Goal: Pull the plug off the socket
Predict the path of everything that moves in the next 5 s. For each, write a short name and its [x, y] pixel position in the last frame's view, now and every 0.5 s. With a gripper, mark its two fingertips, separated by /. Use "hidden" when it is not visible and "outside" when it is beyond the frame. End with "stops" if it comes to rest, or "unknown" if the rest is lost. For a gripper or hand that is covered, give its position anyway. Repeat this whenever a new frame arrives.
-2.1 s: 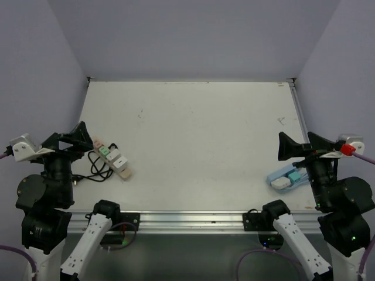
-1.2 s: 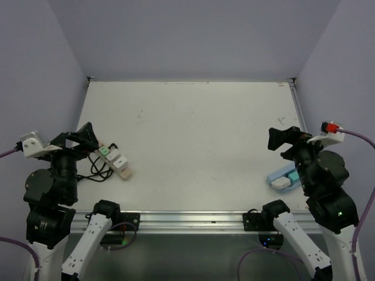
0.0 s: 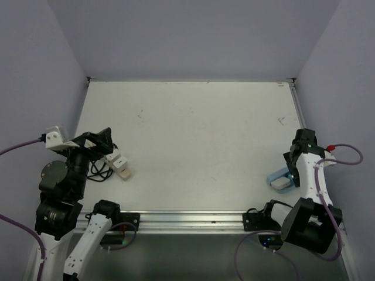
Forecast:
blue power strip: [287, 174] [287, 172] [280, 166] [252, 154] [237, 152] [227, 151] stops
white plug adapter: [281, 183] [280, 180] [275, 172] [251, 160] [237, 158] [230, 160] stops
teal plug adapter: [294, 177] hidden hidden hidden hidden [223, 146] stops
robot's left gripper: [86, 133]/[109, 127] [89, 133]/[111, 127] [92, 133]/[114, 128] [92, 133]/[114, 128] [92, 135]/[115, 130] [97, 135]/[119, 131] [103, 134]/[125, 130] [115, 134]/[135, 131] [118, 135]/[138, 132] [123, 139]/[142, 135] [136, 139]/[153, 135]
robot's right gripper: [290, 165]/[298, 184] [287, 166]/[291, 186] [281, 161]/[286, 173] [246, 150]/[257, 155] [218, 148]/[230, 148] [215, 145]/[233, 142] [224, 138]/[243, 135] [238, 149]/[256, 148] [241, 147]/[259, 148] [240, 130]/[257, 132] [224, 154]/[240, 152]

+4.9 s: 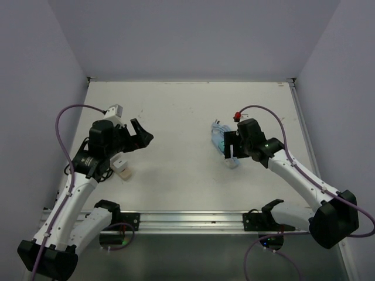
blue power strip: [225, 150] [225, 150] [225, 150] [225, 150] [225, 150] [225, 150] [225, 150] [225, 150] [225, 150] [217, 153] [204, 156]
robot's left gripper: [135, 140]/[152, 136] [139, 140]/[155, 136] [139, 141]/[155, 137] [139, 142]/[155, 138] [143, 145]/[158, 140] [174, 156]/[189, 151] [186, 152]/[200, 147] [178, 150]/[193, 147] [172, 152]/[187, 148] [165, 155]/[181, 151] [161, 162]/[177, 157]
robot's right gripper: [225, 152]/[241, 150] [219, 160]/[234, 156] [225, 162]/[233, 159] [227, 160]/[233, 158] [230, 158]/[235, 157] [230, 158]/[236, 157] [224, 160]/[239, 158] [224, 164]/[238, 162] [227, 165]/[237, 163] [216, 169]/[225, 166] [203, 174]/[212, 171]

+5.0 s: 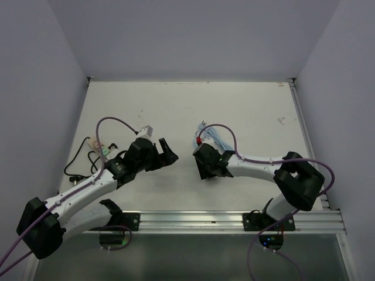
white plug adapter: hidden hidden hidden hidden hidden hidden hidden [243, 146] [254, 139] [238, 132] [239, 133]
robot's left gripper: [161, 162]/[177, 157] [172, 163]/[186, 157] [184, 162]/[194, 158] [192, 164]/[199, 160] [195, 163]/[199, 161] [198, 162]/[198, 162] stops
robot's right gripper: [202, 174]/[212, 171] [191, 170]/[208, 164] [198, 166]/[208, 164] [200, 164]/[208, 163] [201, 164]/[205, 164] [202, 164]/[205, 163] [201, 157]/[204, 156] [226, 146]/[229, 147] [254, 135]/[256, 137] [237, 128]/[238, 130] [238, 127]/[246, 136]

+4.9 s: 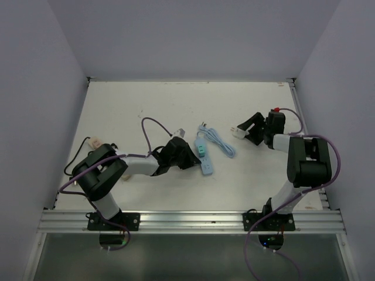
blue power strip: [204, 156] [204, 156] [204, 156] [204, 156] [204, 156] [202, 155] [200, 154] [200, 154] [198, 156] [196, 158] [183, 153]
teal plug adapter: [202, 150] [202, 150] [202, 150] [202, 150] [202, 150] [203, 150] [204, 149] [204, 149] [203, 151] [203, 154] [217, 153]
robot's left gripper: [199, 162]/[200, 162] [191, 166]/[197, 164] [181, 170]/[190, 167] [177, 171]/[189, 166] [179, 171]/[191, 166] [188, 169]/[200, 164] [197, 166]/[206, 161] [200, 165]/[204, 164] [195, 168]/[200, 166] [193, 170]/[198, 169] [183, 165]/[188, 163]
robot's right gripper: [238, 127]/[245, 135] [230, 123]/[243, 129] [197, 141]/[212, 140] [198, 151]/[206, 150] [200, 151]/[204, 150] [201, 149]/[206, 150] [203, 148]/[207, 149] [204, 147]/[207, 149] [204, 150]/[207, 152] [204, 153]/[208, 155] [216, 150]/[219, 152]

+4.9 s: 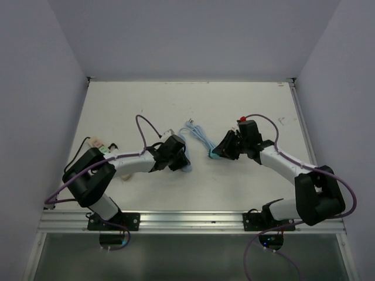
blue power strip: [183, 153] [181, 154] [180, 155] [180, 155] [183, 151] [190, 141] [198, 129] [199, 117] stops
teal plug adapter: [214, 153] [234, 148] [238, 144] [238, 143] [239, 144] [239, 144] [239, 144] [239, 144] [239, 144] [239, 144] hidden
robot's left gripper: [183, 165]/[188, 163] [179, 166]/[184, 163] [179, 166]/[184, 164] [180, 166]/[184, 164] [181, 166]/[186, 164] [186, 165]/[191, 163] [197, 140]/[201, 138] [193, 127]/[205, 123] [165, 118]/[181, 112] [116, 135]/[135, 125] [105, 151]/[124, 140]
robot's right gripper: [214, 152]/[217, 154] [242, 138]/[245, 141] [237, 142]/[239, 145] [239, 141]/[248, 151] [211, 139]/[225, 141] [206, 146]/[211, 146] [207, 130]/[208, 130] [201, 116]/[212, 118] [194, 120]/[209, 120] [184, 123]/[200, 120] [191, 129]/[203, 126]

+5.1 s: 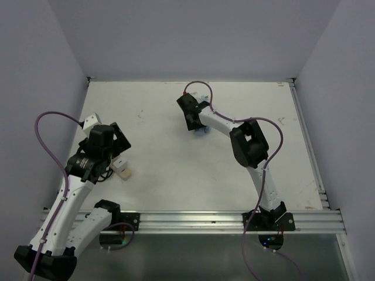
blue power strip: [197, 117] [228, 105] stops
beige power strip with adapters: [111, 158] [111, 158] [111, 158] [111, 158] [111, 158] [114, 156] [139, 146] [173, 147] [182, 149] stops
robot's left gripper: [105, 152]/[124, 140] [107, 155]/[127, 144] [107, 161]/[125, 149] [102, 165]/[119, 152] [104, 167]/[119, 155] [109, 163]/[119, 155] [134, 149]/[145, 144] [167, 150]/[179, 147] [177, 153]/[194, 149] [179, 141]/[199, 136] [158, 141]/[176, 134]
robot's right gripper: [196, 127]/[204, 125] [226, 112]/[231, 112] [215, 106]/[232, 106] [204, 120]/[222, 119] [208, 131]/[225, 129] [209, 133]/[226, 132] [211, 135]/[228, 134] [215, 135]/[232, 134] [218, 140]/[236, 138] [217, 142]/[235, 141] [198, 150]/[215, 147]

